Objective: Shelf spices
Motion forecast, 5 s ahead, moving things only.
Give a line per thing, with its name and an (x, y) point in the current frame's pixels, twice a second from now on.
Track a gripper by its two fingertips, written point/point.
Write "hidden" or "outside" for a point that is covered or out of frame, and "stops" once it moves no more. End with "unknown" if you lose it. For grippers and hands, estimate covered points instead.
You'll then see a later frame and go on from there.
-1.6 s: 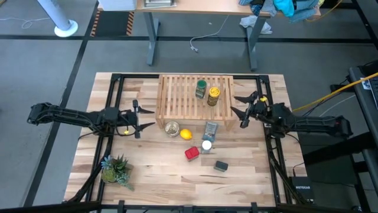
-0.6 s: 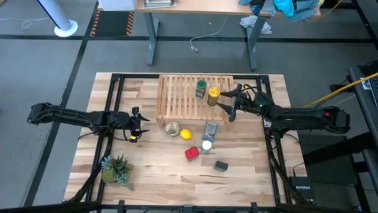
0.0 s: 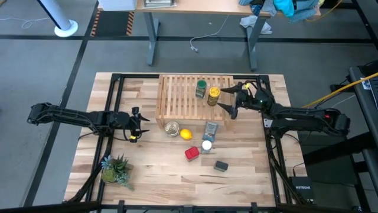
yellow-lidded spice jar: (213, 96) (213, 96) (214, 95) (214, 95) (221, 100) (230, 110) (234, 120) (234, 130) (226, 137) (222, 140) (221, 143)
robot's right gripper: (217, 103)/(220, 90) (215, 105)/(217, 90) (206, 102)/(208, 90) (206, 100)/(207, 93) (213, 104)/(215, 97) (223, 116)/(225, 108) (227, 129)/(228, 121) (226, 135)/(228, 127) (219, 142)/(221, 135) (216, 144)/(219, 138) (215, 147)/(219, 137)

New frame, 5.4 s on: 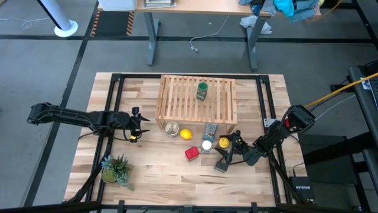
green-lidded spice jar: (202, 91) (202, 91) (202, 91) (202, 91) (202, 91) (201, 91) (200, 93) (200, 94) (197, 106) (187, 128) (167, 141)
robot's right gripper: (214, 148)/(219, 136) (215, 147)/(220, 134) (218, 139)/(224, 125) (216, 109)/(226, 97) (206, 97)/(211, 85) (197, 96)/(202, 84) (198, 93)/(202, 85) (198, 96)/(200, 89) (195, 110)/(196, 102) (184, 131)/(185, 122) (165, 144)/(165, 136)

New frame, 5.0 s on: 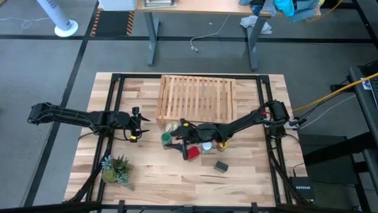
green-lidded spice jar: (167, 141) (164, 146) (162, 150) (157, 150) (154, 149) (151, 151) stops
robot's right gripper: (165, 144)/(165, 136) (167, 153)/(167, 144) (161, 154)/(160, 146) (154, 153)/(153, 144) (152, 153)/(151, 144) (150, 155)/(149, 146) (150, 155)/(149, 147) (150, 155)/(149, 146) (150, 155)/(149, 145) (150, 150)/(148, 140) (161, 134)/(160, 122)

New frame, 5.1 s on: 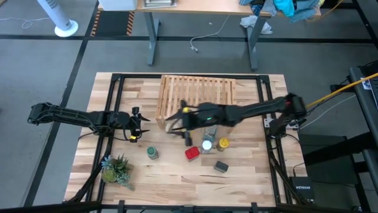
robot's left gripper: (150, 121)/(150, 130) (150, 121)/(150, 130) (150, 121)/(150, 130) (155, 113)/(156, 122) (155, 111)/(155, 120) (155, 129)/(152, 138) (151, 138)/(149, 147) (156, 146)/(156, 157) (154, 140)/(156, 150) (149, 147)/(152, 156) (148, 153)/(150, 161)
robot's right gripper: (167, 130)/(166, 119) (208, 119)/(209, 107) (230, 122)/(232, 111) (238, 128)/(238, 118) (234, 131)/(235, 122) (234, 131)/(235, 122) (234, 132)/(234, 123) (234, 132)/(234, 123) (234, 137)/(234, 127) (234, 140)/(233, 131) (234, 141)/(233, 131)

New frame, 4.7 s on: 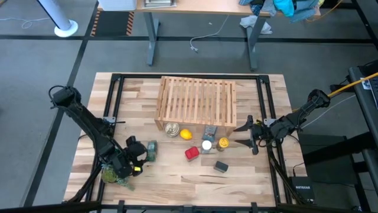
green-lidded spice jar: (152, 151) (156, 145) (158, 143) (158, 143) (158, 143) (158, 143) (158, 143) (158, 143) (158, 143) (159, 144) (165, 146)
robot's left gripper: (148, 151)/(150, 160) (148, 152)/(150, 161) (151, 150)/(153, 158) (155, 147)/(155, 156) (161, 141)/(157, 149) (160, 142)/(155, 150) (162, 140)/(156, 146) (162, 140)/(155, 146) (163, 139)/(157, 145) (164, 140)/(157, 145) (167, 140)/(164, 146)

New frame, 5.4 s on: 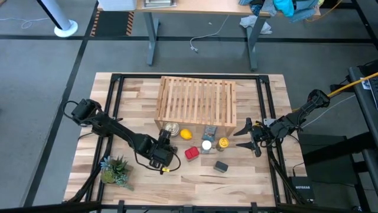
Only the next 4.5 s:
green-lidded spice jar: (170, 149) (179, 131) (187, 111) (189, 95) (185, 89) stops
robot's left gripper: (170, 143)/(167, 150) (180, 134)/(180, 142) (186, 104)/(187, 114) (188, 87)/(189, 95) (184, 84)/(185, 92) (185, 85)/(186, 92) (186, 85)/(188, 92) (186, 84)/(188, 94) (180, 78)/(183, 90) (174, 111)/(173, 124)

